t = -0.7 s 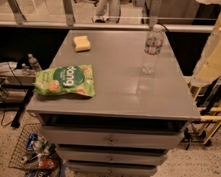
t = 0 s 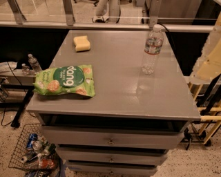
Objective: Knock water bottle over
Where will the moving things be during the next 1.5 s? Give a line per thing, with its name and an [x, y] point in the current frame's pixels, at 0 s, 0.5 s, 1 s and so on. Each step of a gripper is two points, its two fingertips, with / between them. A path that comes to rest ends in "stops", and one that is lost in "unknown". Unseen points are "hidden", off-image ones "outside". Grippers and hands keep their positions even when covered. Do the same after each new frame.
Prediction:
clear plastic water bottle: [152, 50] [153, 50] [138, 51] [122, 52]
robot gripper: [193, 82]/[204, 0] [175, 82]/[187, 20] [156, 78]/[172, 34] [146, 75]/[165, 38]

